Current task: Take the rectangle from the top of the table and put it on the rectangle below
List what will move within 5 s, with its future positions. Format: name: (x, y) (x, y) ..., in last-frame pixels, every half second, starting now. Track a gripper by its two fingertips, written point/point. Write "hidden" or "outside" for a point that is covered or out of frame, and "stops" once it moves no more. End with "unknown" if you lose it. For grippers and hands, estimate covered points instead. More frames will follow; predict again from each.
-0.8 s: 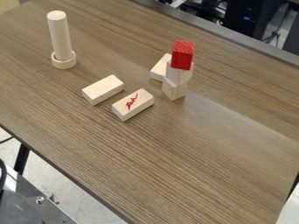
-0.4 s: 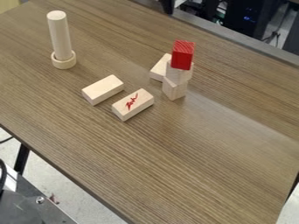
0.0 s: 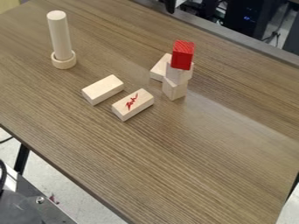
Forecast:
plain wooden rectangular block: (164, 67) (164, 67) (164, 67) (164, 67) (164, 67) (164, 67) (164, 67) (161, 66) (160, 65) (153, 45) (137, 51)
black robot gripper: (137, 1)/(171, 13) (147, 18)/(179, 29) (156, 34)/(188, 44) (152, 43)/(184, 53) (150, 47)/(182, 58) (150, 51)/(181, 61) (149, 55)/(181, 65) (150, 62)/(174, 68) (151, 63)/(171, 69) (144, 43)/(165, 50) (130, 49)/(148, 58)

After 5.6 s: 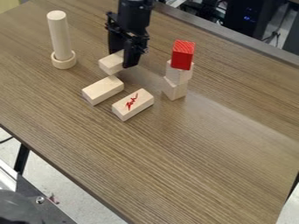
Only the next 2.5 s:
plain wooden rectangular block: (118, 59) (115, 63) (112, 71) (107, 78) (106, 80) (105, 81)
plain wooden rectangular block: (103, 90) (103, 90) (102, 91) (101, 94) (100, 95) (100, 96)
black robot gripper: (113, 56)/(128, 67) (110, 60)/(125, 71) (107, 67)/(121, 79) (103, 74)/(117, 86) (101, 76)/(115, 88) (100, 76)/(114, 88)

